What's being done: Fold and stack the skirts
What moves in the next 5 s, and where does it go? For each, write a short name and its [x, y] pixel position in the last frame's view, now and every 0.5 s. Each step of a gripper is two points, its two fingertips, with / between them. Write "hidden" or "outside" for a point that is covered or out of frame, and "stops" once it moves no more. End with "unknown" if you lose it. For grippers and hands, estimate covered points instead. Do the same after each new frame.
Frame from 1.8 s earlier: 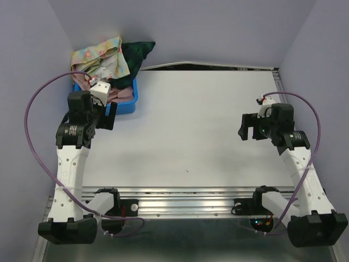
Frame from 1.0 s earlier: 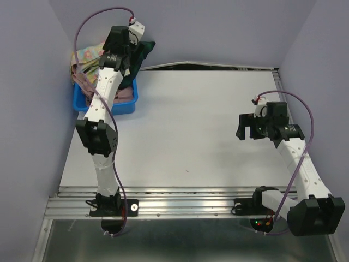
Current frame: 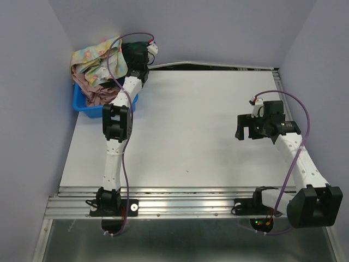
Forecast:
dark green plaid skirt: [130, 63] [129, 57] [110, 46] [105, 58] [110, 83] [138, 113] [167, 143] [172, 148] [172, 148] [172, 148] [174, 146]
pastel floral skirt: [100, 60] [98, 60] [96, 67] hidden hidden hidden [100, 72] stops
robot's left gripper: [128, 58]/[132, 61] [121, 40]/[121, 40] outside outside outside [180, 85]/[180, 85] [159, 92]/[159, 92] [156, 97]/[163, 102] [166, 97]/[162, 113] [184, 117]/[172, 126] [187, 121]/[187, 121]
robot's right gripper: [236, 135]/[253, 133] [236, 135]/[253, 133] [236, 134]/[254, 132] [236, 134]/[253, 131] [233, 134]/[249, 131] [230, 136]/[246, 133] [229, 136]/[243, 133] [227, 140]/[239, 135] stops

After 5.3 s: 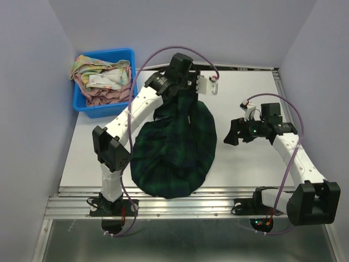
dark green plaid skirt: [175, 144] [183, 116] [183, 110] [183, 110] [184, 109] [191, 90] [192, 90] [187, 105] [192, 103] [192, 126] [196, 158]
robot's left gripper: [192, 81]/[192, 81] [172, 65]/[172, 65] [168, 61]/[168, 61] [167, 61]/[167, 61] [163, 62]/[163, 62] [154, 54]/[154, 54] [159, 69]/[159, 69] [128, 60]/[128, 60] [134, 72]/[134, 72] [136, 97]/[136, 97] [136, 122]/[136, 122]
robot's right gripper: [224, 140]/[236, 136] [217, 141]/[226, 138] [214, 120]/[220, 122] [212, 106]/[215, 111] [209, 101]/[210, 104] [217, 88]/[217, 88] [248, 58]/[248, 58] [245, 65]/[245, 65] [247, 66]/[247, 66] [261, 83]/[261, 83] [264, 106]/[264, 106]

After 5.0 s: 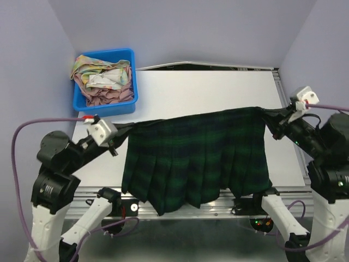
dark green plaid skirt: [196, 158] [192, 147] [195, 142] [196, 140] [198, 138] [201, 138] [201, 138] [198, 143] [190, 150] [188, 154] [185, 158]
robot's left gripper: [136, 122]/[136, 122] [150, 90]/[159, 96] [141, 100]/[152, 108] [156, 142]/[159, 145] [174, 110]/[177, 112] [173, 102]/[182, 108] [163, 120]/[172, 126] [164, 129]/[171, 135] [165, 136]/[170, 140] [165, 135]/[169, 140] [164, 143]/[167, 149]
robot's right gripper: [264, 106]/[264, 106] [241, 97]/[259, 91] [236, 111]/[248, 104] [238, 152]/[245, 145] [231, 168]/[237, 158] [207, 155]/[212, 145] [230, 143]/[237, 135] [224, 168]/[226, 161] [208, 156]/[210, 150] [214, 151]/[217, 148] [210, 161]/[214, 157]

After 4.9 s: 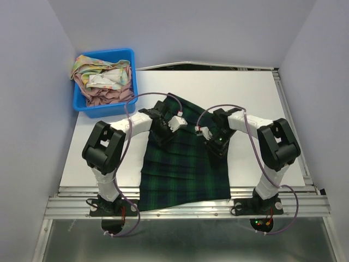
dark green plaid skirt: [185, 158] [185, 158] [185, 158] [184, 158] [184, 161] [184, 163] [184, 165] [184, 165] [185, 155] [186, 136] [188, 138]
robot's left gripper: [164, 141]/[167, 147] [173, 108]/[177, 121] [175, 83]/[183, 94] [169, 84]/[177, 93] [152, 89]/[159, 105] [158, 113]/[157, 129] [163, 109]/[160, 125] [162, 114]/[157, 126] [166, 98]/[166, 98] [168, 62]/[168, 62] [167, 105]/[167, 105]
robot's right gripper: [211, 166]/[214, 163] [224, 116]/[232, 112] [225, 126]/[229, 124] [218, 122]/[218, 122] [210, 155]/[210, 155] [209, 152]/[209, 152] [209, 151]/[209, 151] [210, 150]/[210, 150] [220, 133]/[220, 133] [229, 96]/[229, 96] [230, 114]/[230, 114]

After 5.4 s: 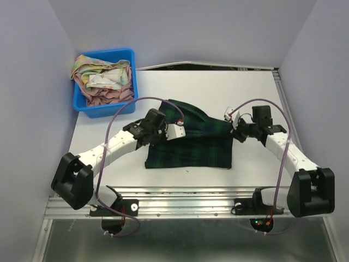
dark green plaid skirt: [189, 139] [192, 131] [192, 133] [190, 142] [190, 143] [190, 143] [190, 143] [190, 143] [190, 143] [190, 142] [187, 135]
robot's left gripper: [158, 135]/[158, 135] [163, 137]/[163, 137] [158, 117]/[158, 117] [155, 156]/[155, 156] [154, 134]/[160, 149] [173, 156]/[173, 162] [191, 167]/[190, 171] [201, 165]/[201, 165] [201, 165]/[200, 169] [217, 156]/[216, 165] [206, 148]/[206, 156]
robot's right gripper: [230, 134]/[230, 134] [227, 131]/[227, 131] [232, 115]/[232, 115] [225, 162]/[226, 161] [226, 147]/[232, 134] [222, 158]/[224, 151] [214, 164]/[216, 159] [214, 165]/[217, 159] [213, 153]/[218, 149] [240, 138]/[242, 138] [233, 145]/[235, 146]

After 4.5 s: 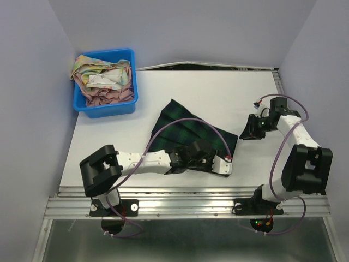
dark green plaid skirt: [190, 143] [187, 135] [184, 126] [184, 126] [184, 126] [184, 126] [185, 127] [184, 133] [184, 138] stops
robot's left gripper: [216, 155]/[215, 165] [207, 151]/[206, 159] [203, 137]/[204, 146] [209, 133]/[210, 143] [212, 136]/[213, 147] [212, 142]/[212, 144] [214, 141]/[214, 141] [214, 151]/[214, 151] [216, 156]/[216, 156] [214, 159]/[214, 159] [212, 160]/[212, 160]
robot's right gripper: [239, 138]/[242, 139] [234, 145]/[235, 146] [231, 130]/[232, 131] [225, 131]/[226, 132] [225, 132]/[226, 133] [225, 133]/[225, 133] [224, 133]/[224, 133] [223, 135]/[223, 135] [223, 136]/[223, 136] [239, 120]/[241, 122] [211, 124]/[213, 125]

